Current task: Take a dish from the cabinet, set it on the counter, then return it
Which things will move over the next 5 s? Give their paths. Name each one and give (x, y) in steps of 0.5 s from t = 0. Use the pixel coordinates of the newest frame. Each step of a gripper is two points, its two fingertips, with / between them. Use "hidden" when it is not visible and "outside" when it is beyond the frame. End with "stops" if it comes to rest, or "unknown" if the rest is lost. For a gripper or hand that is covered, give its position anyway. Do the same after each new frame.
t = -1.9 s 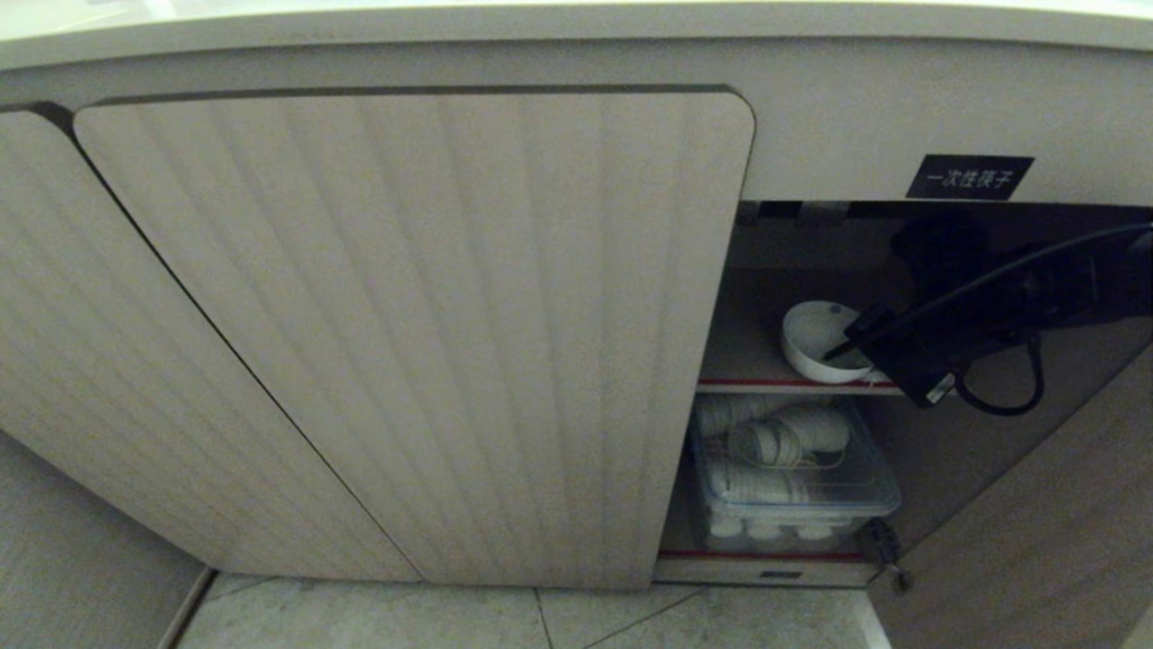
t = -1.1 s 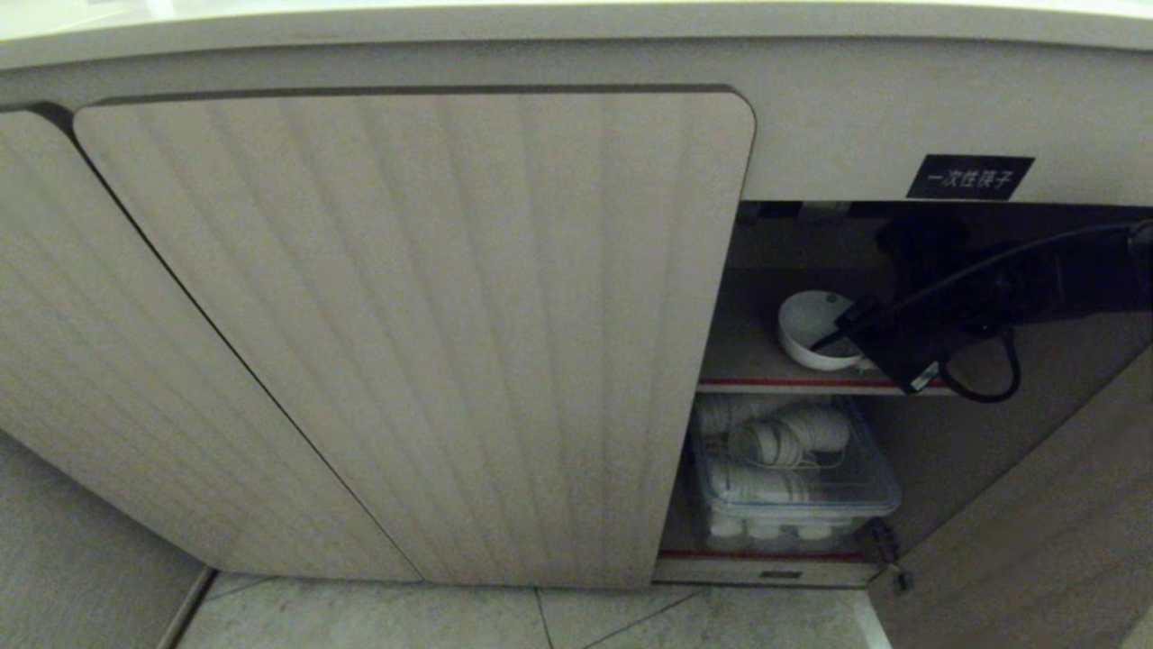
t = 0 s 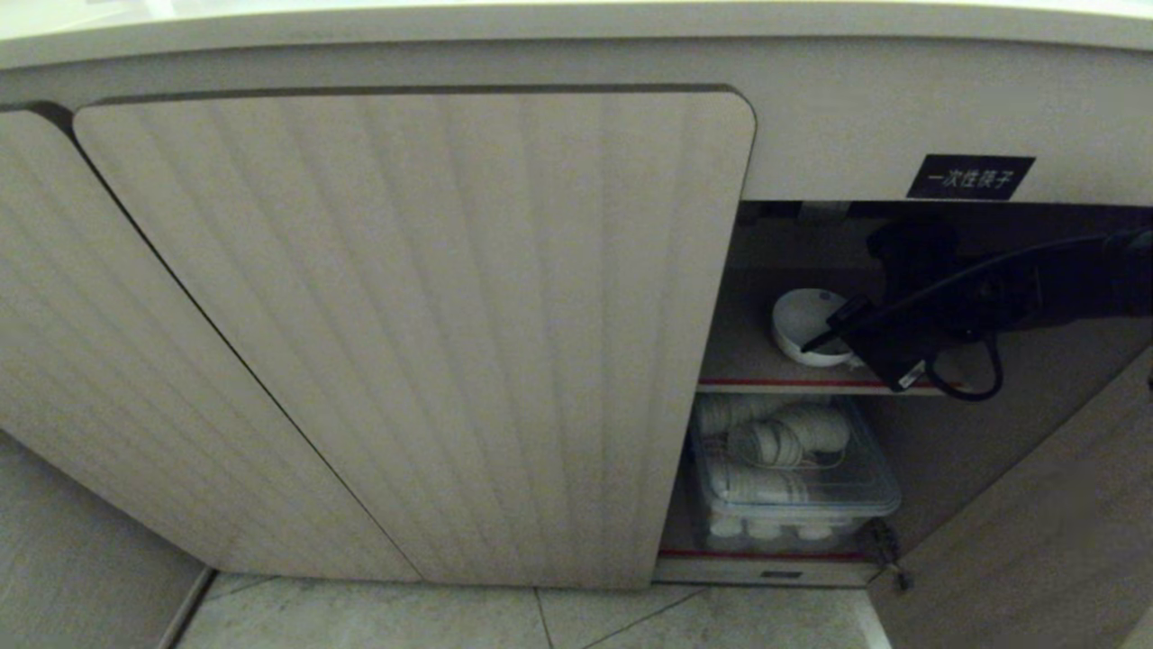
robot's right gripper: (841, 353)/(847, 359) (837, 346)/(842, 352) (837, 349)/(842, 355) (835, 349)/(841, 355) (827, 339)/(851, 364) (820, 331)/(863, 375) (823, 330)/(876, 380) (829, 331)/(891, 380) (827, 323)/(895, 363) (825, 297)/(894, 332) (827, 296)/(897, 330)

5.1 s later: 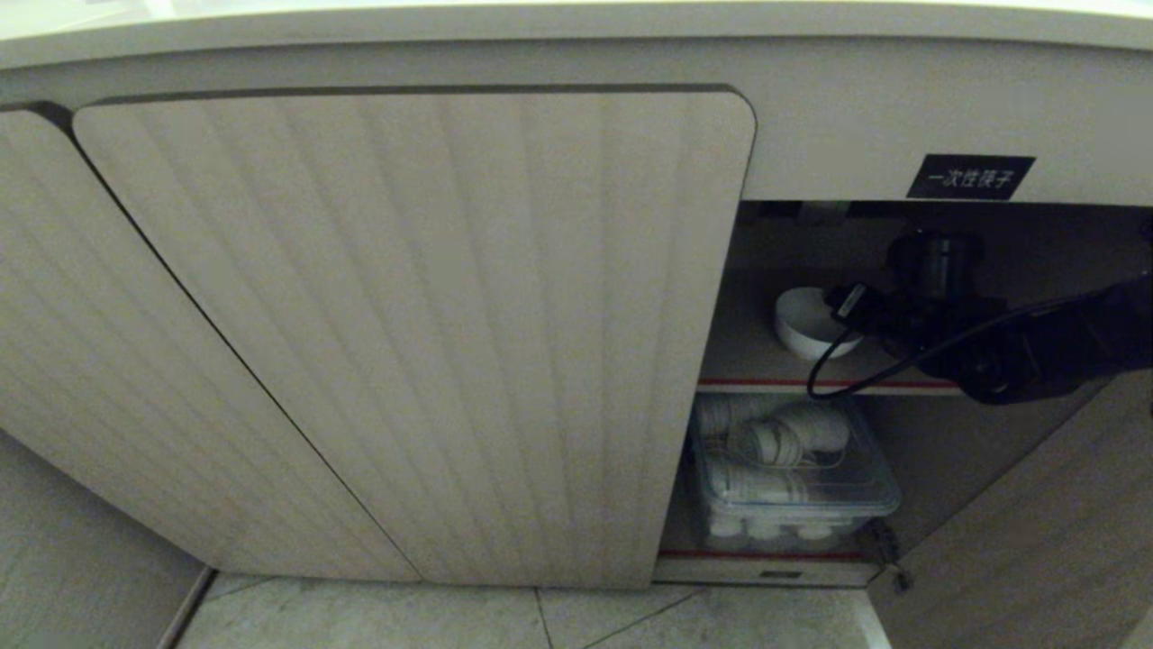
robot's right gripper: (827, 295)/(897, 329) (827, 297)/(899, 330) (840, 305)/(888, 326) (865, 313)/(868, 314) (873, 319)/(876, 321) (886, 330)/(889, 331) (901, 338)/(904, 339) (921, 357)/(924, 358) (944, 379)/(947, 381) (984, 406)/(988, 408) (1041, 481)/(1045, 482)

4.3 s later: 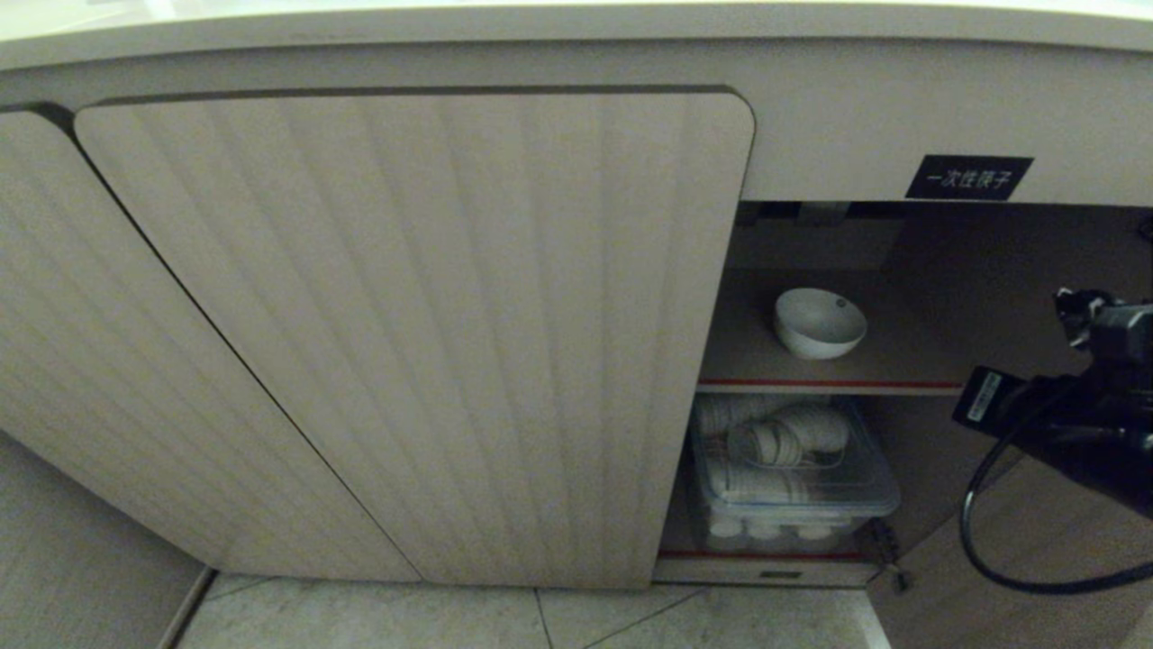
robot's right gripper: (969, 395)/(972, 396) (1018, 452)/(1022, 453) (1085, 553)/(1089, 554) (1139, 619)/(1143, 619) outside outside stops

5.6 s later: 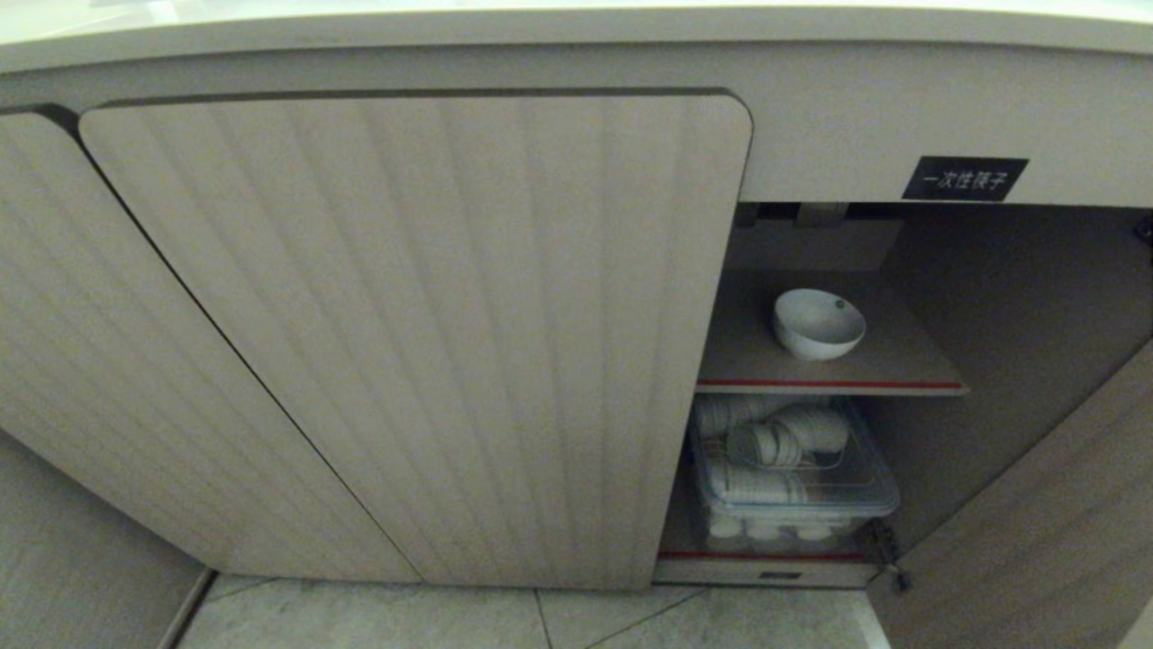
white bowl: (820, 323) (820, 323) (820, 323) (811, 310) (785, 272) (767, 238) (759, 227) (761, 227) (741, 227) (701, 227) (667, 227)
beige cabinet door: (1059, 537) (1059, 537) (1059, 537) (1053, 523) (1040, 467) (1024, 410) (1014, 380) (1015, 378) (1001, 370) (972, 354) (948, 341)

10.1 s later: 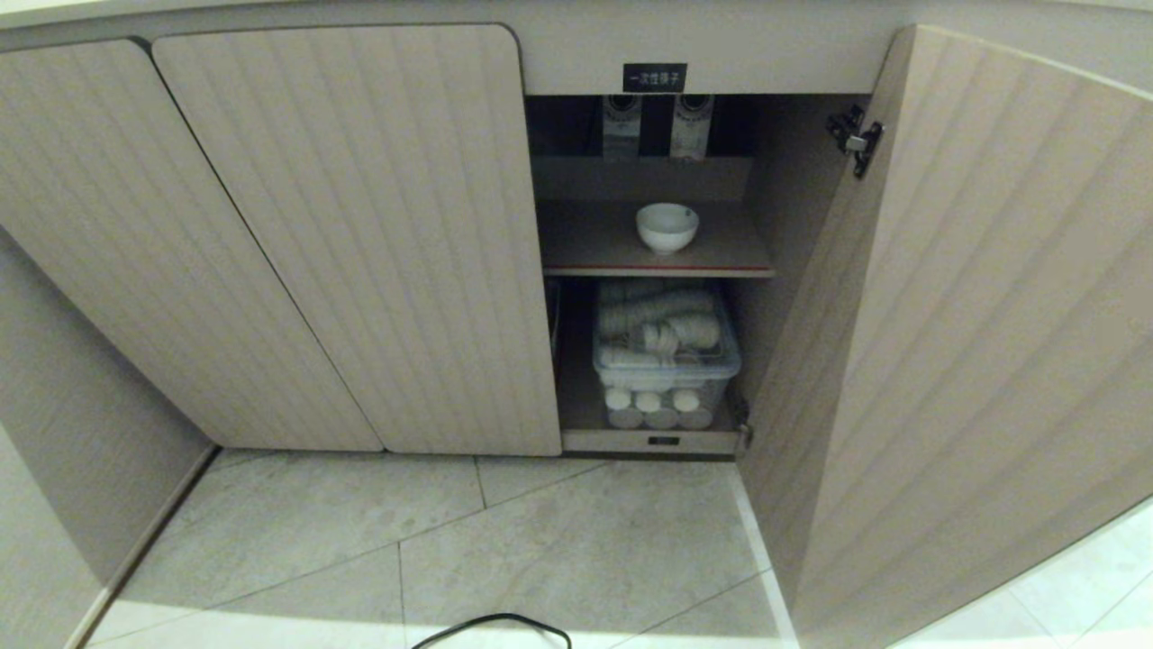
beige cabinet door: (948, 341) (948, 341) (948, 341) (948, 340) (945, 337) (935, 327) (921, 315) (907, 310) (813, 300) (753, 277) (729, 260)
robot's right gripper: outside outside outside outside outside (1095, 350)/(1098, 352) (1016, 309)/(1018, 311) (933, 286)/(935, 289) (842, 246)/(843, 248) (799, 225)/(801, 227) (776, 197)/(778, 199)

